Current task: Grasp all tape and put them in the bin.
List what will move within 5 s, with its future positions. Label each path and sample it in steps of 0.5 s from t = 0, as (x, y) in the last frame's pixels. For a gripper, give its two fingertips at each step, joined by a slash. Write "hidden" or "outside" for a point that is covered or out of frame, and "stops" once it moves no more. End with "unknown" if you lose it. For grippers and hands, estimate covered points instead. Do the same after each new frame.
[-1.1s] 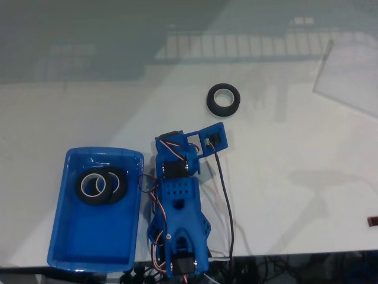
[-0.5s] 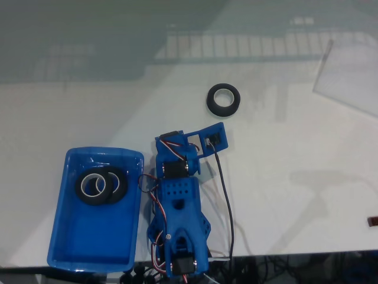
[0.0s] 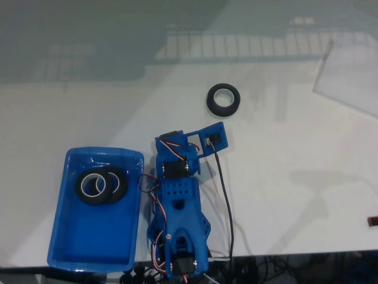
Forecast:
black tape roll: (223, 100) (223, 100) (223, 100) (223, 100) (223, 100) (223, 100) (223, 100) (221, 101) (220, 102) hidden (94, 131)
gripper: (173, 139)/(173, 139) (173, 139)/(173, 139) (176, 138)/(176, 125) (197, 126)/(212, 98) (210, 114)/(229, 91) (210, 117)/(227, 98) (207, 122)/(220, 106) (211, 115)/(213, 113) (204, 108)/(206, 105) (142, 94)/(141, 90) (101, 142)/(98, 140)

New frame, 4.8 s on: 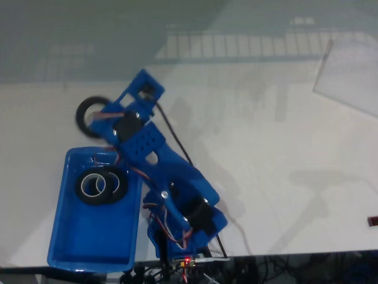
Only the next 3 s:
black tape roll: (97, 118) (91, 152) (89, 168) (90, 172) stops
gripper: (111, 125)/(109, 122) (100, 157)/(96, 156) (107, 164)/(96, 164) (98, 142)/(72, 136) (165, 79)/(162, 66) (182, 100)/(182, 100) (183, 116)/(183, 116)

